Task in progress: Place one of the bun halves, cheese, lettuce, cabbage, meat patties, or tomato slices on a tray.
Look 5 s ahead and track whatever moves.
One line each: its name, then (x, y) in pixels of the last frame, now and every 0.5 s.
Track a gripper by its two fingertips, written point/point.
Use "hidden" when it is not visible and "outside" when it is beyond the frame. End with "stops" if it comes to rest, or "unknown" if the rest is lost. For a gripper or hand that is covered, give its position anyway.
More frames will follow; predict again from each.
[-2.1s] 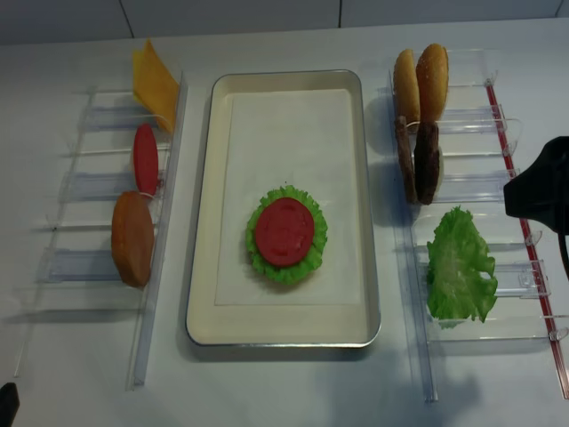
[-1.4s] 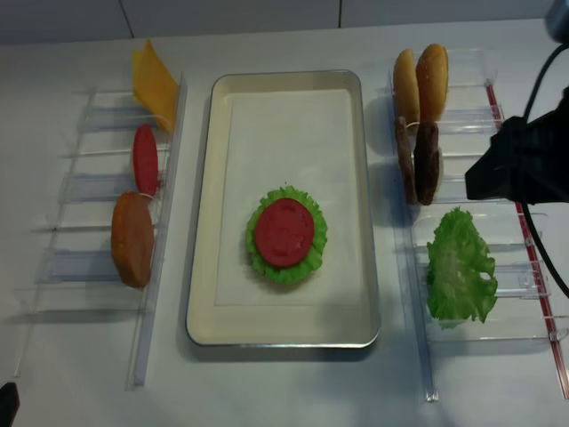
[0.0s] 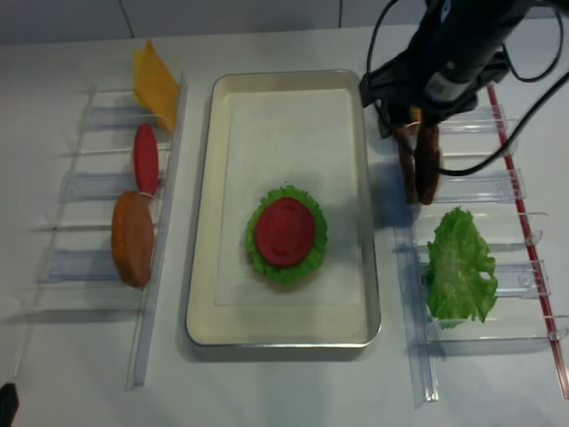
brown meat patty: (406, 160) (406, 160) (406, 160) (406, 160) (411, 161) (412, 157) (381, 154) (319, 167) (281, 183) (276, 200) (277, 210)
right gripper: (385, 137)/(427, 130) (384, 151)/(423, 150) (385, 158)/(423, 160) (386, 165)/(422, 170) (398, 164)/(422, 168) (405, 154)/(420, 156) (378, 148)/(391, 152) (318, 162)/(329, 169) (280, 178)/(289, 188) (275, 193)/(284, 203) (277, 203)/(285, 213)

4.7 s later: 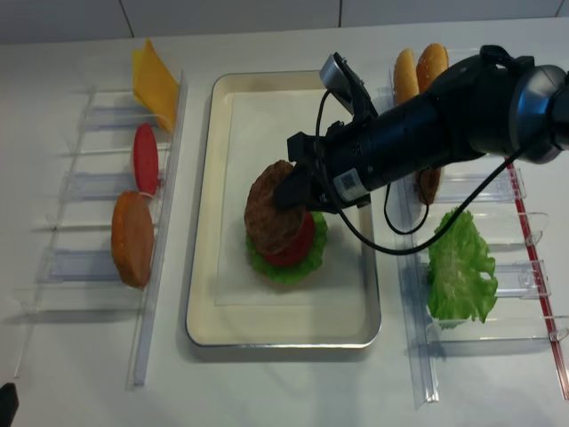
brown meat patty: (276, 207) (277, 212) (279, 216) (284, 217) (286, 221) (286, 222) (287, 227) stops
right gripper: (276, 200)/(284, 210) (277, 205)/(286, 215) (279, 209)/(288, 219) (284, 208)/(293, 219) (283, 210)/(299, 223) (286, 211)/(306, 225) (297, 215)/(321, 227) (319, 193)/(347, 198) (374, 151)/(402, 151) (480, 160)/(501, 161) outside

